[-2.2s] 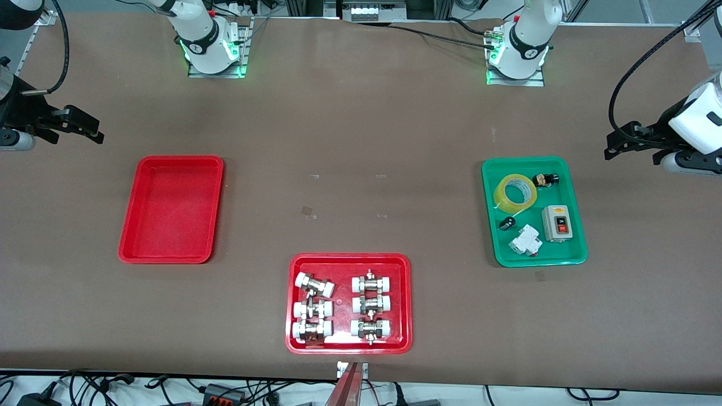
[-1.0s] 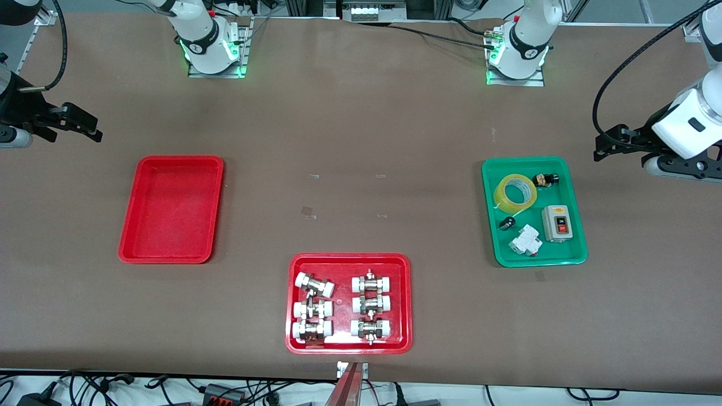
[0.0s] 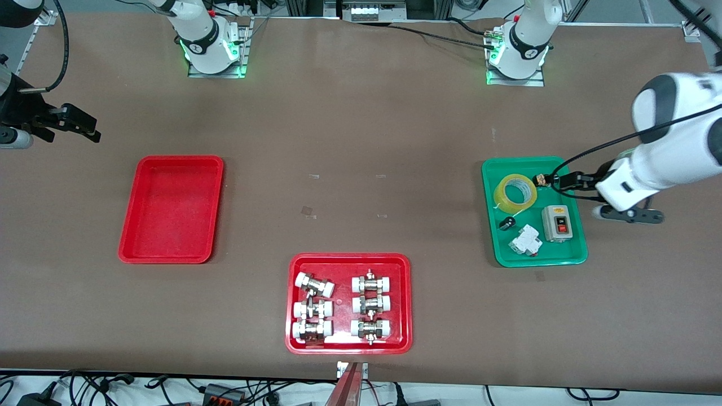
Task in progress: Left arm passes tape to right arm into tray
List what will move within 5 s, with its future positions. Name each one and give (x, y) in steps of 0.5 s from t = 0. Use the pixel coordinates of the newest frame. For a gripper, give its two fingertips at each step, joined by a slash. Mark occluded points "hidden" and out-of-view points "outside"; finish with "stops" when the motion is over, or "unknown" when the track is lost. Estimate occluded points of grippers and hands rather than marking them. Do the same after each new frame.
yellow tape roll: (516, 194) (516, 194) (516, 194) (516, 194) (516, 194) (515, 194) (517, 188) (532, 168) (464, 160) (363, 177) (329, 185)
robot's left gripper: (562, 189)/(597, 192) (536, 186)/(566, 185) (524, 189)/(553, 186) (520, 191)/(548, 187) (512, 191)/(539, 186) (520, 192)/(533, 189) (527, 191)/(533, 190) (552, 170)/(560, 169) (482, 154)/(491, 154) (371, 171)/(378, 169) (330, 180)/(336, 176)
robot's right gripper: (54, 138)/(96, 139) (55, 139)/(98, 139) (56, 139)/(98, 139) (56, 139)/(98, 139) (57, 139)/(99, 139) (58, 138)/(100, 138) (58, 138)/(100, 138) (58, 138)/(100, 138) (59, 138)/(100, 138) (83, 143)/(123, 141) (156, 163)/(190, 156)

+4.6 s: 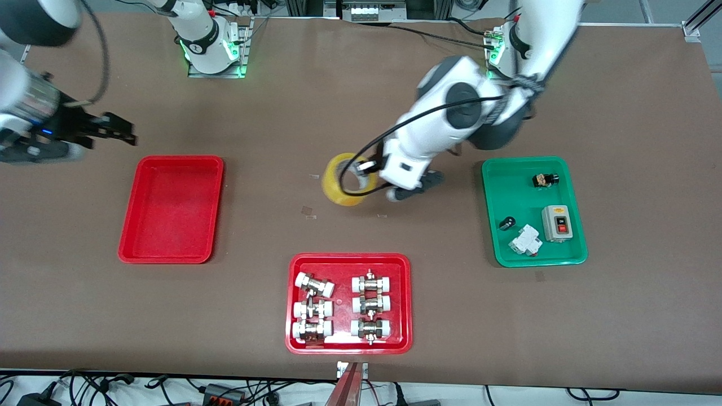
yellow tape roll: (349, 179) (325, 185) (302, 192) (288, 196) (287, 197) (287, 198) (287, 199) (287, 200) (287, 201) (285, 204) (275, 210)
robot's left gripper: (359, 173)/(365, 170) (325, 181)/(330, 177) (301, 183)/(306, 179) (296, 185)/(300, 181) (295, 187)/(299, 183) (295, 189)/(299, 184) (295, 189)/(299, 185) (295, 189)/(299, 185) (295, 190)/(299, 186) (302, 211)/(316, 197) (345, 216)/(373, 202)
robot's right gripper: (94, 145)/(133, 142) (166, 164)/(198, 158) (214, 183)/(235, 169) (236, 203)/(251, 183) (251, 208)/(265, 188) (262, 208)/(277, 188) (264, 207)/(278, 188) (267, 207)/(280, 189) (273, 203)/(281, 191) (272, 205)/(280, 194) (261, 212)/(269, 201)

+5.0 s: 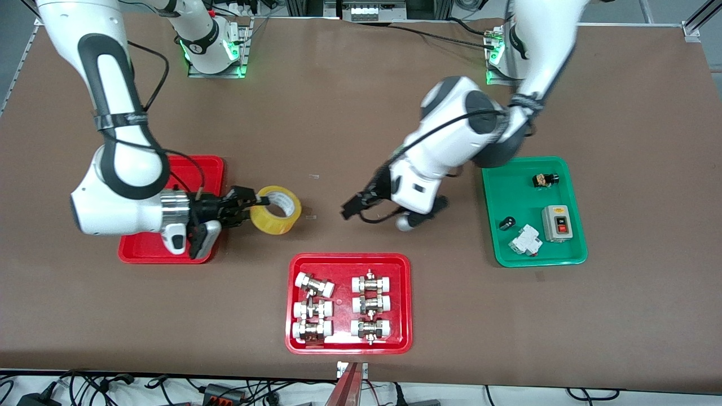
yellow tape roll: (275, 210) (227, 209) (179, 208) (174, 203) (175, 198) (171, 199) (166, 202) (165, 202) (168, 203) stops
robot's left gripper: (345, 216)/(373, 202) (432, 191)/(467, 188) (524, 167)/(565, 166) (574, 164)/(616, 168) (580, 150)/(625, 155) stops
robot's right gripper: (261, 212)/(269, 201) (193, 223)/(199, 216) (161, 207)/(163, 204) (163, 198)/(165, 196) (165, 195)/(168, 192) (161, 199)/(172, 191) (148, 207)/(166, 194) (148, 204)/(166, 192) (155, 204)/(171, 192) (144, 210)/(164, 195) (106, 223)/(132, 207)

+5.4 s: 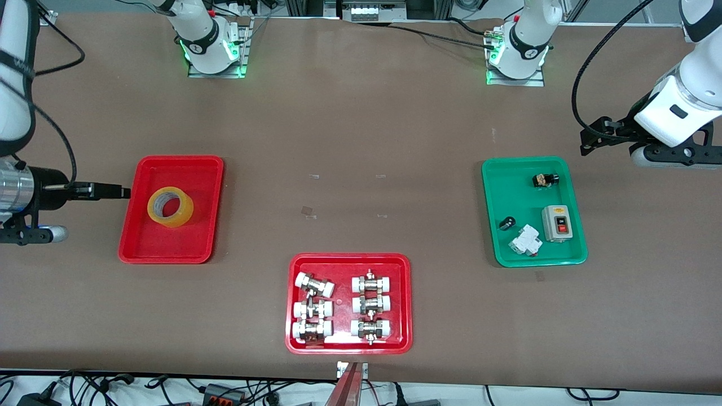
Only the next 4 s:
robot's right gripper: (94, 194)/(128, 194) (58, 191)/(100, 195) (20, 198)/(66, 203) (24, 186)/(69, 190) (43, 156)/(86, 160) (48, 148)/(91, 151) stops

